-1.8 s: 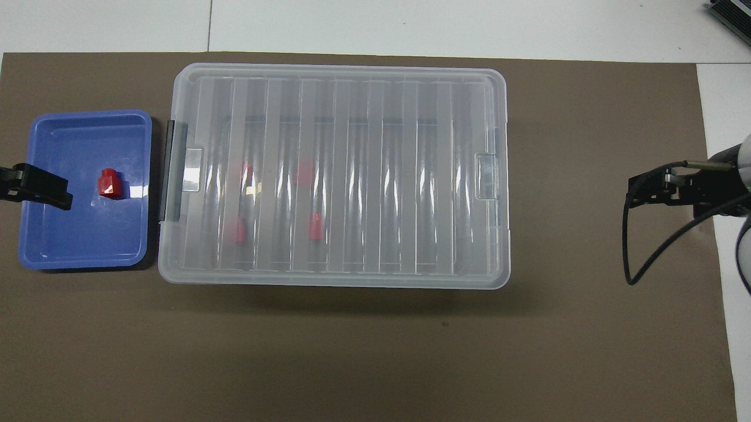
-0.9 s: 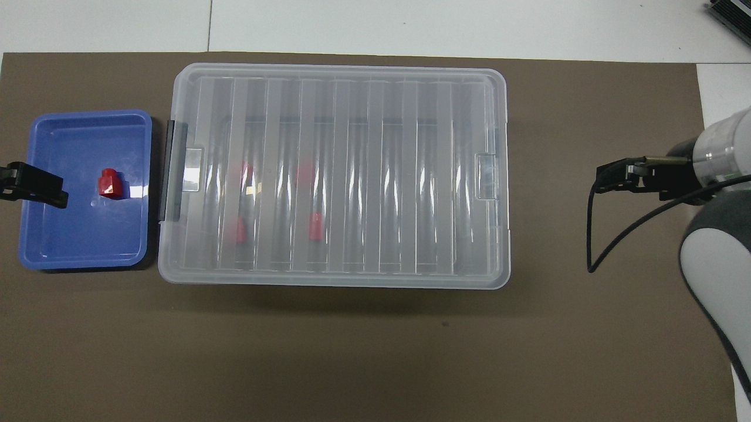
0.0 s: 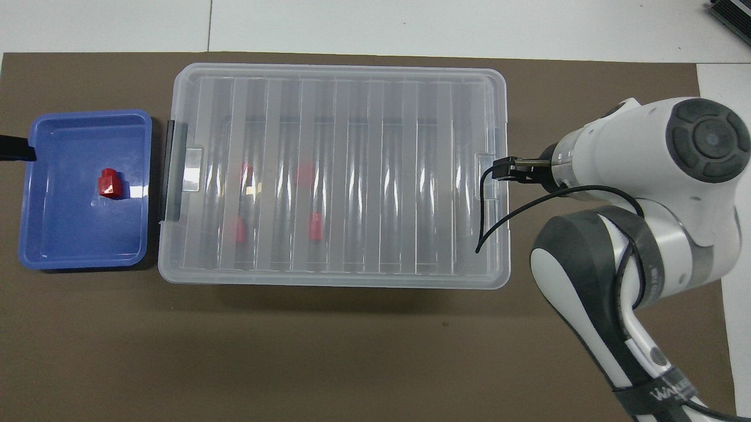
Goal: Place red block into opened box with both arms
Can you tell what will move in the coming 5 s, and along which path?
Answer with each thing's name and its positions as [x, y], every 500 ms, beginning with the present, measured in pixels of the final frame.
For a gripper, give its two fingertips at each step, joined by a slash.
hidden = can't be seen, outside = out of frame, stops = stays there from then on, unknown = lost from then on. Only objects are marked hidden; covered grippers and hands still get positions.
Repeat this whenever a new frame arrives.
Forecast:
clear ribbed plastic lid: [337, 175] [337, 175] [357, 175] [401, 176] [439, 177] [463, 178] [470, 177] stops
red block: [110, 184] [110, 184] [110, 184] [110, 184] [112, 184] [100, 185] [73, 187] [90, 188] [166, 185] [229, 183] [259, 184]
robot's left gripper: [26, 153]/outside [108, 173]/[61, 178] [118, 184]/[78, 186] [113, 187]/[78, 188] [119, 185]/[97, 185] [114, 187]/[98, 188] [75, 187]/[57, 188] [95, 183]/[75, 186] [181, 182]/[160, 187] [246, 175]/[229, 179] [267, 181]/[251, 184]
robot's right gripper: [549, 181]/[501, 176] [536, 197]/[490, 195] [555, 194]/[511, 200] [603, 195]/[559, 208] [634, 193]/[592, 212] [658, 195]/[617, 216] [661, 194]/[622, 217] [674, 198]/[624, 212] [643, 204]/[584, 200] [685, 194]/[619, 183] [694, 193]/[628, 180]

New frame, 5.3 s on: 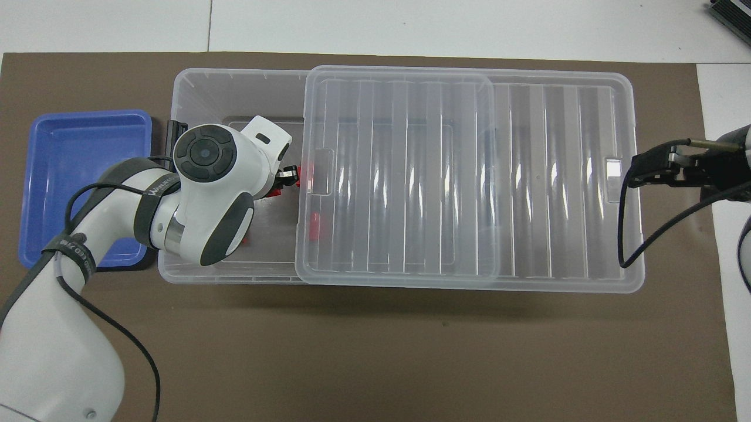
robot's left gripper: [277, 182]/[262, 186] [282, 191]/[267, 194] [279, 194]/[264, 197] [278, 194]/[264, 197] [283, 195]/[258, 200] [279, 191]/[247, 197] [259, 173]/[222, 182] [205, 148]/[161, 163] [96, 151]/[34, 164] [83, 154]/[17, 169] [13, 171]/outside

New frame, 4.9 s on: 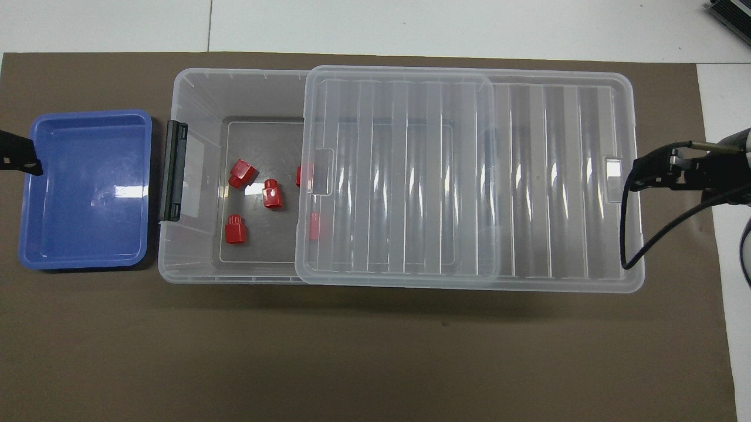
clear ribbed plastic lid: [471, 177] [471, 177] [471, 177] [471, 177] [471, 177] [469, 177] [437, 177] [383, 176] [354, 176] [342, 175] [340, 175]
robot's left gripper: [30, 167]/outside [21, 182]/outside [27, 170]/outside [28, 176]/outside [35, 180]/outside [35, 180]/outside [29, 182]/outside stops
robot's right gripper: [697, 200]/[632, 186] [697, 199]/[632, 187] [702, 198]/[638, 186] [690, 180]/[673, 176] [676, 169]/[676, 168] [641, 164]/[641, 163] [607, 165]/[606, 165] [552, 177]/[552, 177] [527, 186]/[526, 186] [515, 190]/[515, 190] [514, 191]/[513, 191]

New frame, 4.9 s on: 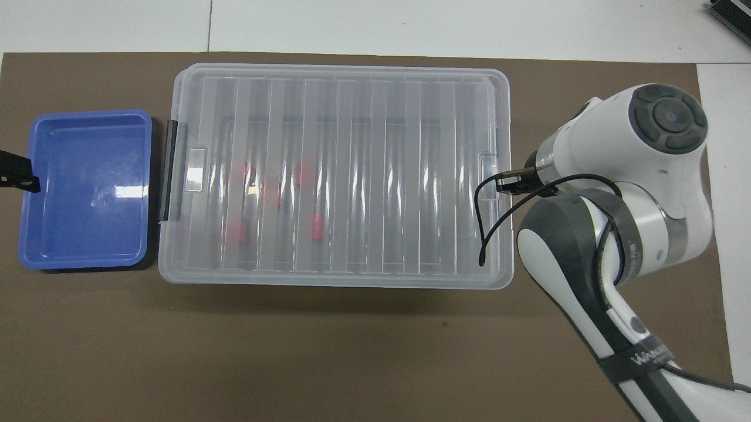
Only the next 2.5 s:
robot's right gripper: [514, 190]/[513, 191] [509, 192]/[509, 192] [517, 191]/[517, 191] [579, 196]/[577, 195] [646, 201]/[608, 193] [703, 196]/[639, 183]

